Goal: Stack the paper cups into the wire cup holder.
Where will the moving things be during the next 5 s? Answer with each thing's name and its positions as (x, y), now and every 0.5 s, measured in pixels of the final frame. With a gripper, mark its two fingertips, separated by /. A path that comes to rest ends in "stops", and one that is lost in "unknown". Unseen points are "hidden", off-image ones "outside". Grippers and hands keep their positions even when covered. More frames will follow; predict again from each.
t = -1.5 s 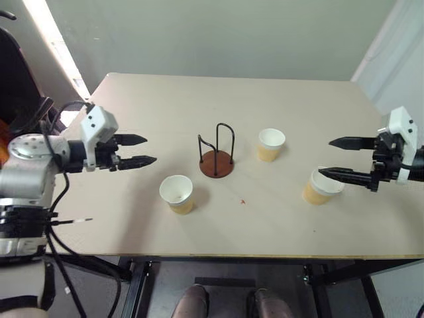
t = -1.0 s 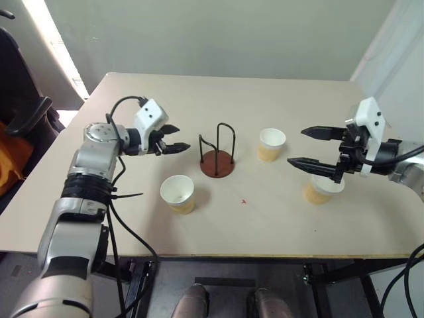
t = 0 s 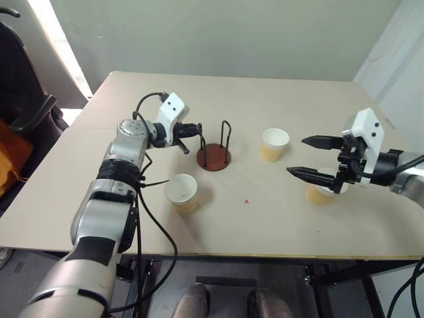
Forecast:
wire cup holder with wooden base: (214, 148) (233, 169) (252, 191) (255, 200) (255, 200) (254, 200) (252, 200) stops
yellow and white paper cup: (326, 186) (327, 186) (328, 186) (328, 186) (327, 186) (324, 180) (308, 155) (259, 165) (255, 186) (253, 195) (253, 195)
left gripper: (201, 129)/(201, 132) (222, 146)/(221, 150) (243, 164)/(242, 169) (236, 168)/(241, 186) (214, 143)/(219, 176) (195, 145)/(199, 181) (181, 136)/(186, 172) (182, 138)/(187, 175) (181, 136)/(189, 171) (185, 116)/(200, 146) (191, 118)/(207, 147)
right gripper: (301, 141)/(286, 169) (298, 159)/(287, 188) (295, 177)/(287, 207) (303, 179)/(295, 208) (332, 172)/(325, 198) (324, 179)/(321, 197) (314, 160)/(310, 167) (274, 166)/(273, 181) (262, 171)/(271, 188) (249, 124)/(259, 156) (265, 132)/(263, 153)

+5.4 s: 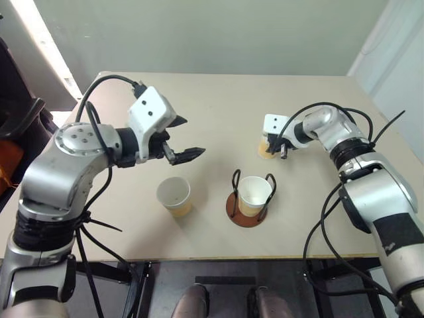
yellow and white paper cup: (253, 195) (251, 195) (248, 196) (246, 196) (244, 196) (244, 196) (244, 196) (244, 196) (250, 196) (255, 197) (256, 197)
yellow and white paper cup: (269, 142) (264, 153) (260, 163) (256, 173) (250, 180) (246, 191) (246, 191) (245, 191) (251, 191) (257, 192) (258, 193)
yellow and white paper cup: (176, 197) (174, 197) (171, 198) (170, 198) (170, 198) (170, 198) (169, 198) (167, 193) (215, 134) (254, 155) (262, 172)
left gripper: (187, 121)/(205, 150) (188, 132)/(202, 163) (189, 144)/(199, 177) (188, 154)/(197, 187) (183, 156)/(190, 190) (172, 162)/(174, 197) (172, 182)/(171, 207) (168, 201)/(170, 207) (205, 137)/(214, 153) (244, 157)/(247, 172) (252, 174)/(253, 187)
right gripper: (268, 141)/(266, 152) (267, 153)/(265, 164) (266, 165)/(264, 177) (266, 177)/(264, 189) (248, 168)/(276, 198) (247, 140)/(266, 177) (250, 151)/(258, 187) (254, 154)/(255, 190) (310, 155)/(308, 189) (326, 163)/(319, 197) (331, 168)/(323, 203)

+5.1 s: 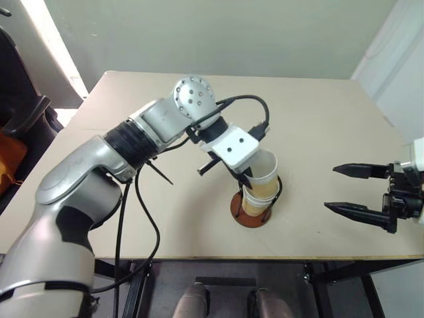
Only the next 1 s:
yellow and white paper cup: (262, 174) (261, 186) (259, 187)
left gripper: (252, 176)/(252, 189) (262, 181)/(245, 196) (224, 165)/(216, 189)
right gripper: (333, 169)/(324, 204) (331, 167)/(322, 201) (315, 157)/(308, 187)

